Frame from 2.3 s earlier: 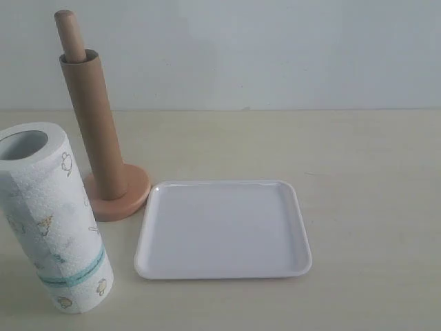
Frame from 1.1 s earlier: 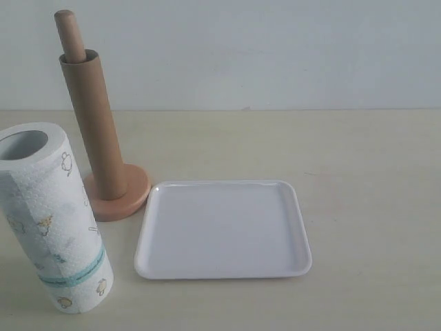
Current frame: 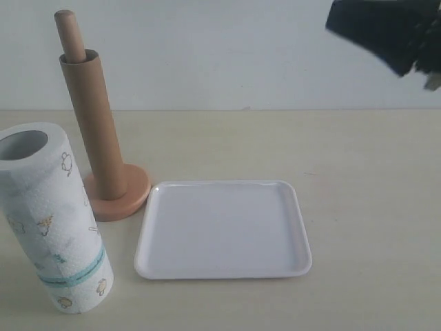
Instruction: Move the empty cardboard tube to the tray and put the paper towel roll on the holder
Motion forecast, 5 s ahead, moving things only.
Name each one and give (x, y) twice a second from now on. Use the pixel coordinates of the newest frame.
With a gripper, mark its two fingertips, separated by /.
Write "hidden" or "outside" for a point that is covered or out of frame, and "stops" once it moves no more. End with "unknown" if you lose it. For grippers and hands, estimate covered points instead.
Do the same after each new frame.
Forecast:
brown cardboard tube: (95, 126) (95, 126) (95, 126) (95, 126) (95, 126) (95, 126) (95, 126) (97, 125) (92, 90) (78, 24) hidden
robot's right gripper: (324, 14)/(324, 14) (196, 133)/(196, 133) (138, 104)/(138, 104) (113, 113)/(113, 113) (115, 104)/(157, 81) (98, 122)/(139, 102) (71, 121)/(113, 101) (77, 123)/(104, 108) (74, 108)/(102, 91) (46, 4)/outside outside

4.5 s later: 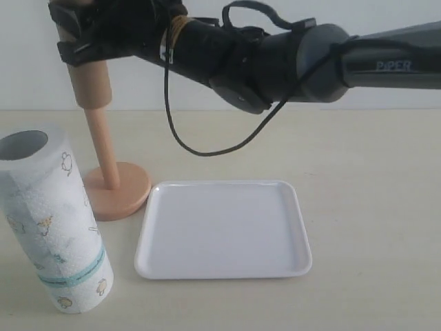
brown cardboard tube: (78, 24) hidden hidden (246, 23) (223, 97) (228, 179) (225, 223) (224, 234) (226, 230) stops
robot's right gripper: (46, 4)/outside outside outside outside (193, 104)/(212, 71) (208, 199)/(216, 168) (202, 232)/(207, 201) (202, 245)/(206, 215) (206, 241)/(209, 211) (206, 248)/(213, 205) (206, 221)/(215, 176)

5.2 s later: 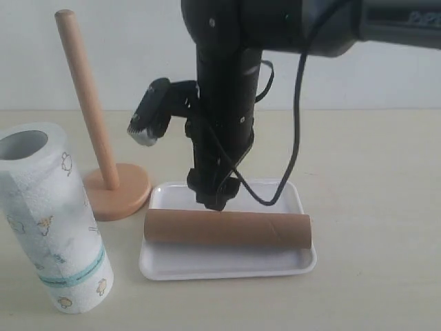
robot's right gripper: (209, 202)/(220, 155) (217, 114)/(239, 58) (246, 42)/(248, 39) (263, 31)/(263, 31) (263, 31)/(263, 31) (262, 34)/(262, 33) (285, 117)/(286, 117) outside outside outside outside

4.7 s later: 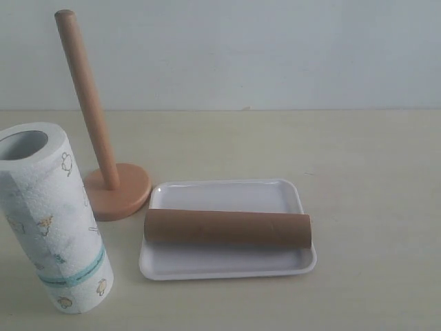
robot's left gripper: outside outside outside outside outside outside outside outside outside (8, 230)/(49, 243) outside/(40, 231)

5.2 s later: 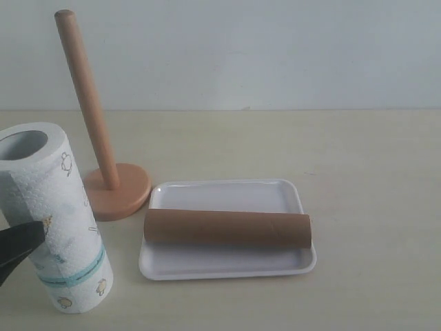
printed paper towel roll: (53, 217) (56, 213) (55, 210) (53, 209) (68, 207) (57, 206) (55, 205) (53, 197) (47, 177) (41, 156) (21, 55)
robot's left gripper: outside/(43, 229) (12, 215)/(57, 226) (21, 202)/(65, 214) (5, 203)/(52, 214) (24, 201)/(67, 214) (15, 199)/(73, 217) (14, 191)/(74, 211) (38, 195)/(92, 217) (45, 193)/(87, 207) (30, 168)/(76, 182) outside

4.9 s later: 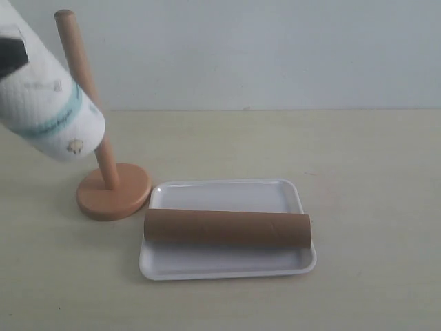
printed paper towel roll: (21, 69) (21, 1) (32, 3) (40, 6) (48, 9) (52, 14) (56, 24) (66, 53) (88, 91) (88, 108) (87, 110)
wooden paper towel holder: (99, 134) (99, 134) (99, 134) (99, 134) (99, 134) (98, 134) (94, 125) (90, 122) (99, 132) (102, 134) (102, 134)
robot's left gripper: outside/(21, 49) outside outside outside outside outside outside (44, 29)/(87, 27) (81, 90)/(118, 90) (76, 101)/(114, 102) (76, 100)/(114, 101)

